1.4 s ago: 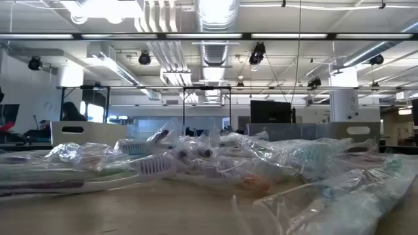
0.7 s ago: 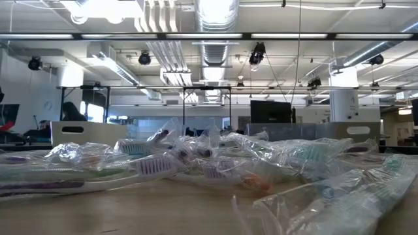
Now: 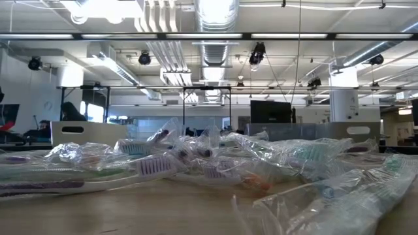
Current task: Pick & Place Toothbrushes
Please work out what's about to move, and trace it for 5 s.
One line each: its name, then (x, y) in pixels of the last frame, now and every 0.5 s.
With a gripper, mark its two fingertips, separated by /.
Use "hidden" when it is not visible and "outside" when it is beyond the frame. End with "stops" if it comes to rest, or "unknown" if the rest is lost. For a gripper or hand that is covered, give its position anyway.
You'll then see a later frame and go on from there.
robot's right gripper: outside outside outside outside (235, 22)/(237, 24) (237, 69)/(247, 74) (234, 106)/(247, 110) (242, 132)/(254, 133) (265, 145)/(274, 145) (261, 151)/(271, 151) (237, 141)/(247, 144)

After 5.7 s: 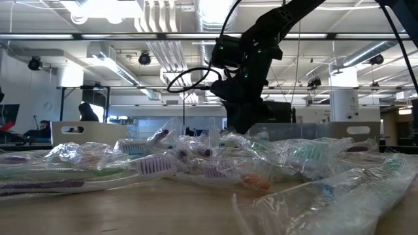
wrapped white toothbrush: hidden hidden hidden hidden (251, 109) (276, 85) (305, 78) (325, 94) (340, 108) (338, 117) hidden
robot's right gripper: (229, 137)/(236, 139) (232, 157)/(241, 158) (237, 157)/(238, 158) (238, 158)/(239, 158) (231, 134)/(233, 134) (259, 71)/(260, 72) (311, 72)/(313, 72) (322, 98)/(323, 98) (324, 116)/(324, 116) (326, 126)/(326, 125) (332, 139)/(333, 139)

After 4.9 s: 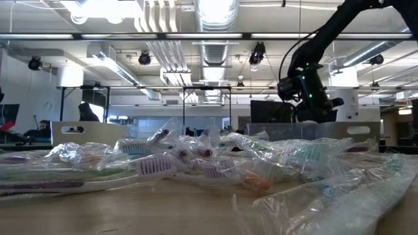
robot's right gripper: (332, 137)/(333, 136) (334, 145)/(334, 145) (332, 144)/(334, 143) (328, 134)/(333, 131) (272, 91)/(275, 92) (253, 117)/(253, 117) (257, 129)/(257, 129) (233, 115)/(234, 115) (242, 132)/(242, 131) (240, 126)/(241, 126) (267, 112)/(267, 112)

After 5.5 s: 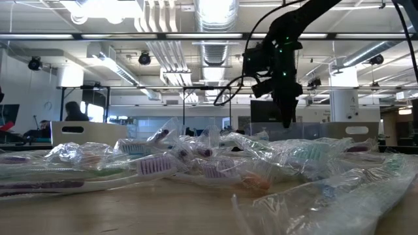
robot's right gripper: (286, 128)/(286, 128) (286, 132)/(286, 132) (285, 124)/(285, 124) (282, 88)/(282, 88) (283, 46)/(284, 46) (315, 27)/(315, 28) (338, 32)/(338, 32) (346, 34)/(346, 34) (352, 50)/(352, 50) (325, 63)/(327, 67) (331, 53)/(339, 62)

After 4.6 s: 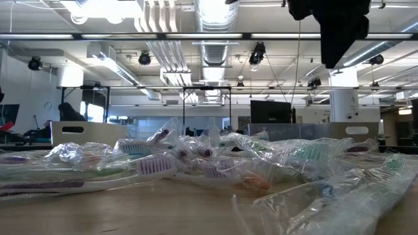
robot's right gripper: (325, 65)/(330, 69) (334, 49)/(340, 59) (366, 101)/(350, 107) (357, 101)/(343, 110) (349, 99)/(339, 108) (337, 101)/(353, 109) (321, 104)/(340, 110) (311, 91)/(328, 93) (323, 61)/(338, 60) (282, 66)/(297, 71) (323, 107)/(331, 112)

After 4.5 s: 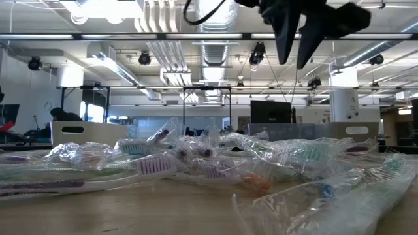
wrapped purple and white toothbrush: (322, 151) (322, 151) (322, 151) (323, 148) (328, 130) (343, 107) (349, 116) (359, 145) (352, 155) (343, 154) (335, 137)
wrapped green-bristled toothbrush: (358, 200) (358, 200) (358, 200) (359, 201) (365, 201) (368, 202) (370, 202) (372, 202) (375, 203) (378, 204) (387, 207)
robot's right gripper: (282, 66)/(297, 71) (323, 107)/(331, 112) (338, 142)/(340, 142) (352, 155)/(352, 154) (363, 105)/(363, 105) (379, 66)/(379, 66) (392, 86)/(392, 86) outside (389, 141)/(394, 146) (399, 179)/(404, 178) (385, 153)/(386, 154)

